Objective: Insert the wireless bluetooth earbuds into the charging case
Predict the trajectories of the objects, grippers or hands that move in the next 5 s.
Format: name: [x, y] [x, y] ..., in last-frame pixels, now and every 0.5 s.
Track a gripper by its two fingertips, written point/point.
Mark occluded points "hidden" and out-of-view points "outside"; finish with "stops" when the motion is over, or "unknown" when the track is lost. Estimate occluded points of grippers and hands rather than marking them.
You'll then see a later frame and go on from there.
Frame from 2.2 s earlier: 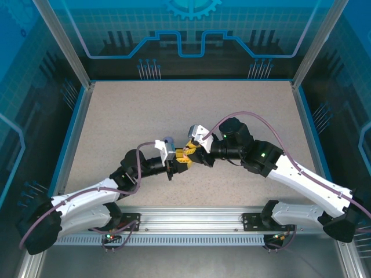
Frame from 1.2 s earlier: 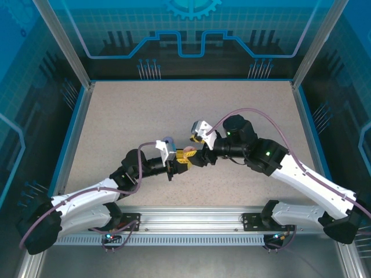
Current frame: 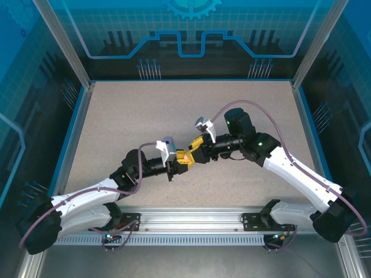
pink charging case: [188, 155] [196, 155] [204, 155] [210, 155] hidden [208, 157] stops
robot's left gripper: [192, 157]/[194, 160] [193, 157]/[194, 161] [201, 159]/[203, 162] [211, 162]/[213, 162] [210, 162]/[213, 162] [204, 158]/[211, 159] [180, 142]/[191, 144] [139, 135]/[156, 136] [129, 140]/[148, 141] stops
robot's right gripper: [187, 155]/[190, 148] [196, 149]/[202, 141] [224, 146]/[240, 141] [232, 150]/[250, 147] [234, 152]/[252, 150] [232, 152]/[251, 152] [222, 148]/[241, 146] [188, 142]/[204, 133] [164, 141]/[177, 132] [156, 146]/[168, 139] [159, 152]/[170, 145]

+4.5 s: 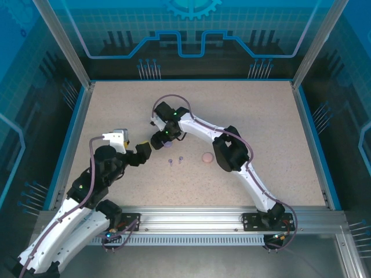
purple charging case: [168, 141] [166, 144] hidden hidden [159, 148] [159, 149] hidden hidden hidden [179, 139] [187, 141]
robot's left gripper: [129, 141]/[148, 142] [129, 141]/[147, 142] [129, 141]/[148, 142] [128, 141]/[147, 142] [127, 142]/[146, 143] [127, 142]/[146, 143] [126, 142]/[146, 143] [126, 142]/[146, 143] [126, 143]/[146, 144] [132, 144]/[149, 145] [162, 142]/[173, 142]
robot's right gripper: [156, 147]/[168, 139] [159, 152]/[170, 145] [155, 161]/[165, 153] [156, 154]/[167, 143] [150, 152]/[159, 137] [152, 157]/[159, 144] [155, 160]/[161, 147] [157, 160]/[161, 149] [158, 159]/[160, 151] [172, 145]/[176, 137] [189, 147]/[194, 138]

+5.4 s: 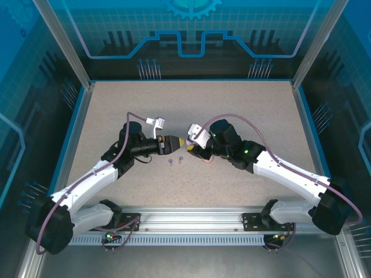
purple charging case: [191, 142] [189, 142] [188, 141] [186, 140] [183, 140] [182, 142] stops
robot's left gripper: [177, 142]/[184, 142] [183, 143]/[188, 143] [186, 145]/[189, 144] [187, 145]/[189, 144] [180, 139]/[182, 141] [182, 143]/[183, 147] [181, 142]/[183, 146] [182, 143]/[184, 147] stops
robot's right gripper: [189, 146]/[194, 137] [187, 148]/[191, 139] [185, 147]/[189, 138] [184, 150]/[191, 134] [196, 148]/[206, 127] [184, 145]/[191, 129] [183, 140]/[191, 126] [182, 135]/[190, 121] [187, 133]/[197, 117] [194, 149]/[198, 132] [187, 154]/[187, 141]

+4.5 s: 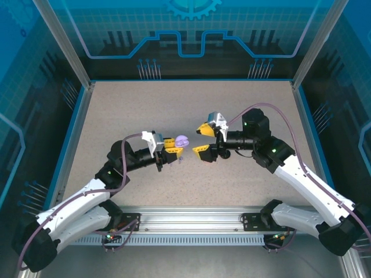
purple charging case: [181, 142] [181, 143] [181, 144] [181, 145] [181, 146] [181, 146] [182, 148] [182, 148] [182, 148] [175, 148] [167, 148]
robot's left gripper: [181, 144]/[182, 148] [180, 146]/[182, 150] [181, 146]/[182, 150] [181, 146]/[183, 152] [182, 146]/[184, 152] [182, 148]/[183, 152] [183, 150]/[184, 153] [183, 149]/[184, 153] [183, 150]/[185, 154] [178, 150]/[179, 154] [168, 152]/[170, 156]
robot's right gripper: [194, 149]/[198, 132] [187, 154]/[187, 141] [186, 151]/[185, 145] [186, 149]/[186, 146] [186, 149]/[186, 146] [188, 152]/[188, 139] [184, 151]/[185, 139] [182, 145]/[184, 133] [182, 141]/[185, 129] [196, 132]/[206, 126] [181, 157]/[191, 155]

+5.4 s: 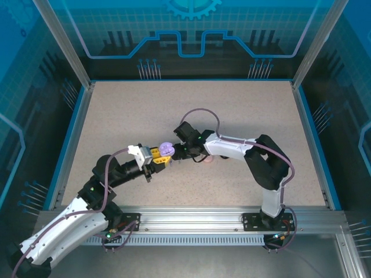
purple charging case: [166, 149] [166, 149] [166, 149] [166, 149] [169, 148] [177, 145] [182, 144] stops
robot's left gripper: [168, 152]/[170, 156] [168, 152]/[169, 156] [168, 152]/[169, 156] [168, 152]/[169, 156] [170, 152]/[172, 156] [177, 148]/[179, 151] [183, 148]/[185, 151] stops
robot's right gripper: [175, 155]/[184, 153] [176, 159]/[185, 157] [179, 160]/[184, 158] [180, 159]/[184, 158] [186, 152]/[190, 151] [201, 138]/[205, 137] [200, 136]/[204, 134] [189, 137]/[192, 135] [187, 138]/[190, 137] [186, 139]/[190, 137] [183, 141]/[192, 137]

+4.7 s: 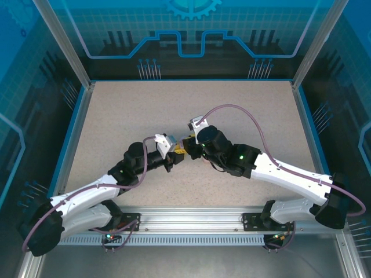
purple charging case: [184, 144] [182, 144] [175, 144] [169, 144] [164, 144] [163, 144] [163, 144] [163, 144] [167, 145] [170, 145] [178, 147]
purple earbud: hidden hidden hidden [172, 144] [168, 144] [167, 144] [167, 144] [167, 144] [171, 145] [174, 145] [182, 147]
purple earbud: hidden hidden hidden [170, 162] [170, 162] hidden hidden hidden hidden hidden [199, 140]
robot's left gripper: [185, 146]/[187, 150] [185, 147]/[187, 150] [177, 145]/[179, 148] [170, 147]/[172, 150] [165, 147]/[167, 151] [165, 147]/[167, 151] [165, 148]/[167, 151] [165, 148]/[167, 151] [165, 148]/[167, 151] [170, 148]/[172, 152] [179, 150]/[181, 154]
robot's right gripper: [185, 139]/[190, 137] [185, 139]/[198, 132] [211, 140]/[229, 140] [186, 152]/[200, 150] [165, 159]/[175, 156] [166, 162]/[174, 159] [167, 162]/[173, 159] [169, 162]/[173, 160] [175, 163]/[178, 161] [191, 147]/[194, 146] [199, 140]/[201, 136]

